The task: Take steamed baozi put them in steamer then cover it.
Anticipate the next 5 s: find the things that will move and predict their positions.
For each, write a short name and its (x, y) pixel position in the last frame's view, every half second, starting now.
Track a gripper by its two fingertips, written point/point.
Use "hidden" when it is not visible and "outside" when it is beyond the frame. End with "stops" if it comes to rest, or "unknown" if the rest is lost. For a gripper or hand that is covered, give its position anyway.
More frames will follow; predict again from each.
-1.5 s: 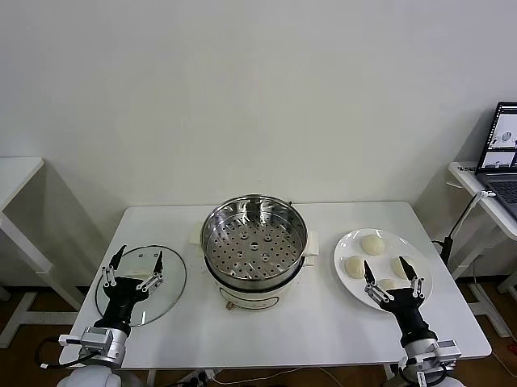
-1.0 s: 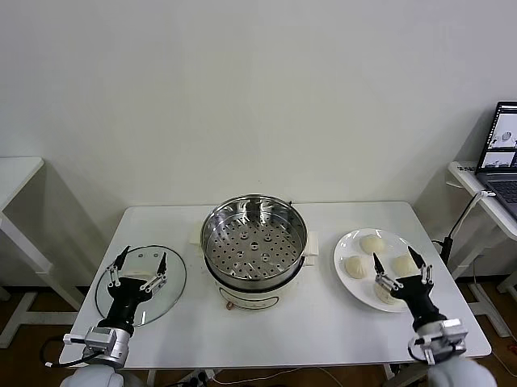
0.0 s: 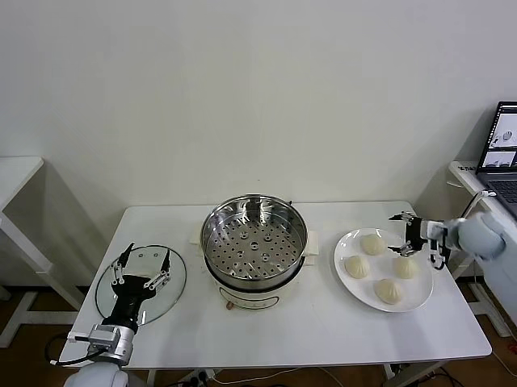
white baozi: (372, 244) (372, 244) (372, 244) (372, 244) (372, 244) (371, 245) (373, 242) (367, 231) (346, 210) (320, 195) (271, 204)
robot's left gripper: (130, 244)/(168, 250) (126, 244)/(164, 250) (127, 246)/(165, 252) (129, 249)/(166, 255) (128, 250)/(166, 256) (128, 250)/(166, 256) (130, 250)/(167, 256) (129, 248)/(167, 254) (125, 246)/(163, 253) (112, 244)/(152, 250) (96, 244)/(138, 250)
robot's right gripper: (390, 221)/(391, 250) (383, 226)/(390, 252) (379, 231)/(386, 255) (377, 231)/(382, 255) (377, 232)/(382, 256) (376, 235)/(380, 257) (377, 232)/(382, 254) (382, 214)/(389, 236) (350, 186)/(370, 207) (294, 190)/(321, 200) (256, 204)/(284, 207)

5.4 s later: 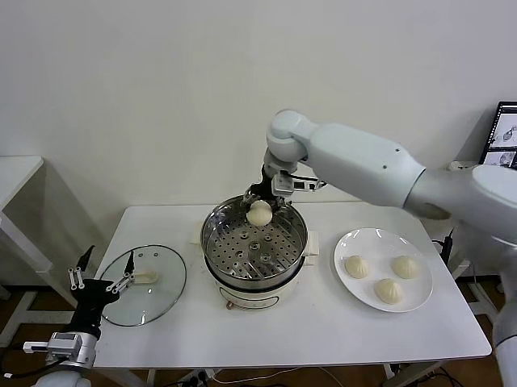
white baozi: (259, 213) (258, 219) (255, 223) stops
white baozi: (356, 267) (356, 267) (356, 267) (356, 267) (356, 267) (356, 267) (356, 267) (356, 267) (356, 267) (357, 266) (351, 257)
robot's left gripper: (90, 246)/(132, 251) (88, 246)/(130, 251) (85, 247)/(127, 252) (86, 246)/(129, 251) (94, 244)/(136, 249) (99, 244)/(141, 250) (102, 245)/(144, 251) stops
robot's right gripper: (249, 212)/(275, 215) (248, 217)/(273, 220) (244, 217)/(272, 222) (262, 191)/(292, 201) (332, 191)/(351, 217) (366, 227)/(378, 255) (363, 245)/(373, 271) (358, 252)/(366, 278) (356, 254)/(364, 280) (357, 256)/(364, 279) (365, 246)/(372, 269)

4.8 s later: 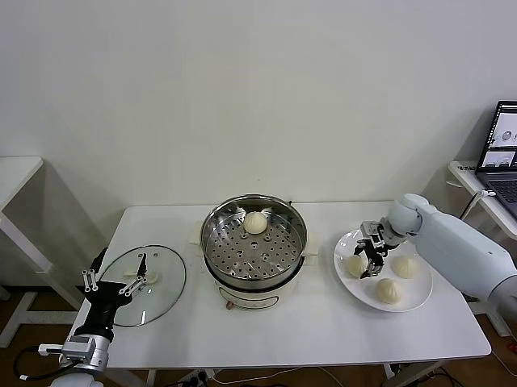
white baozi: (357, 265) (341, 245) (325, 225) (283, 220) (244, 228) (233, 235) (231, 239) stops
robot's left gripper: (104, 247)/(144, 253) (106, 245)/(147, 251) (102, 238)/(144, 244) (90, 234)/(134, 240) (80, 233)/(125, 239) (80, 233)/(124, 239) (79, 235)/(124, 241) (78, 236)/(123, 242) (87, 234)/(131, 241) (100, 234)/(143, 241) (105, 237)/(147, 244)
robot's right gripper: (360, 254)/(367, 277) (364, 227)/(371, 252) (330, 208)/(337, 236) (272, 209)/(279, 236) (240, 219)/(245, 244) (236, 225)/(240, 248) (230, 227)/(234, 253) (243, 210)/(248, 237) (332, 207)/(342, 235) (387, 252)/(399, 282) (399, 270)/(410, 299)

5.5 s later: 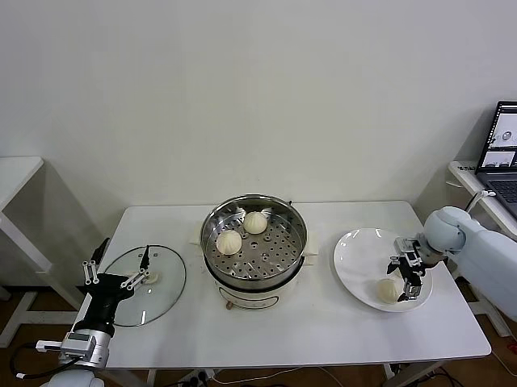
white baozi: (389, 291) (389, 291) (389, 290) (381, 255) (354, 198) (310, 208) (271, 222) (256, 247) (255, 259) (252, 266) (252, 266)
robot's right gripper: (390, 274)/(400, 302) (388, 278)/(397, 304) (389, 279)/(397, 301) (386, 235)/(396, 258) (341, 184)/(361, 204) (286, 191)/(313, 201) (256, 225)/(283, 228) (242, 249)/(270, 249) (243, 261)/(271, 260) (241, 268)/(269, 267) (243, 251)/(276, 252)

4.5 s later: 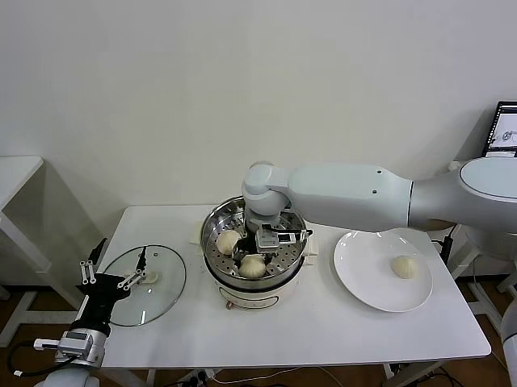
white baozi: (405, 267) (405, 267) (405, 267) (405, 267) (405, 267) (405, 267) (405, 267) (404, 267) (395, 259) (376, 240) (357, 221)
robot's left gripper: (103, 238)/(144, 246) (104, 238)/(146, 246) (109, 236)/(151, 244) (113, 237)/(155, 246) (116, 237)/(158, 246) (117, 238)/(158, 247) (118, 240)/(159, 249) (118, 239)/(159, 248) (119, 239)/(161, 248) (120, 236)/(162, 245) (118, 233)/(160, 243)
robot's right gripper: (241, 268)/(269, 267) (243, 251)/(276, 252) (309, 207)/(339, 225) (384, 219)/(402, 247) (408, 241)/(420, 269) (411, 250)/(419, 277) (406, 253)/(413, 280) (405, 256)/(412, 280) (407, 256)/(413, 278) (402, 228)/(408, 251) (360, 209)/(366, 235)

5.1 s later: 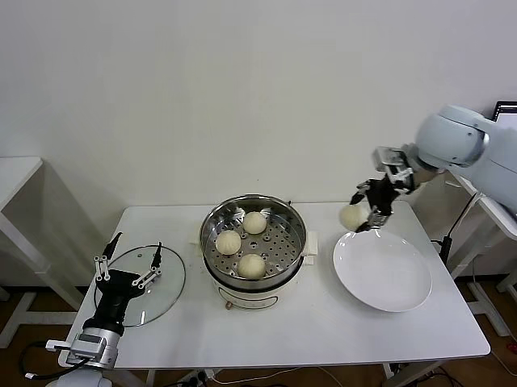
white baozi: (353, 217) (327, 224) (300, 231) (279, 238) (277, 243) stops
robot's left gripper: (117, 233)/(159, 242) (109, 231)/(152, 240) (106, 230)/(148, 239) (107, 233)/(149, 241) (107, 235)/(149, 243) (110, 235)/(151, 243) (111, 235)/(152, 243) (104, 234)/(146, 239) (103, 240)/(144, 245) (103, 245)/(142, 254) (117, 266)/(136, 283)
robot's right gripper: (349, 206)/(356, 233) (298, 207)/(304, 233) (280, 222)/(286, 245) (281, 229)/(287, 252) (278, 232)/(284, 256) (283, 217)/(289, 244) (301, 178)/(300, 207) (340, 140)/(318, 164) (388, 171)/(354, 180) (407, 227)/(371, 224) (412, 245)/(376, 239)

